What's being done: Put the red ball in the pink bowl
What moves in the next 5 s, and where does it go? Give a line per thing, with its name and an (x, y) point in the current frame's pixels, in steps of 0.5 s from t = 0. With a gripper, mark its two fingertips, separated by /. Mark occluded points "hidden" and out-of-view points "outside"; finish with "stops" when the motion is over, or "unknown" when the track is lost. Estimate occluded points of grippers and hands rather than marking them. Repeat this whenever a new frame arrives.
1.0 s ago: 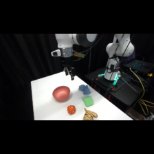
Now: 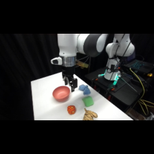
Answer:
red ball with yellow dots: (71, 110) (71, 110) (71, 110) (71, 110) (70, 109) (68, 107) (65, 100) (60, 90) (57, 84) (58, 87) (59, 90)
robot gripper: (66, 85)/(72, 92) (65, 94)/(71, 102) (68, 102)/(73, 109) (71, 106)/(75, 112) (71, 107)/(74, 111) (69, 105)/(71, 108) (66, 98)/(67, 100) (61, 88)/(62, 90) (58, 83)/(59, 85) (59, 86)/(60, 87) (60, 89)/(60, 90)

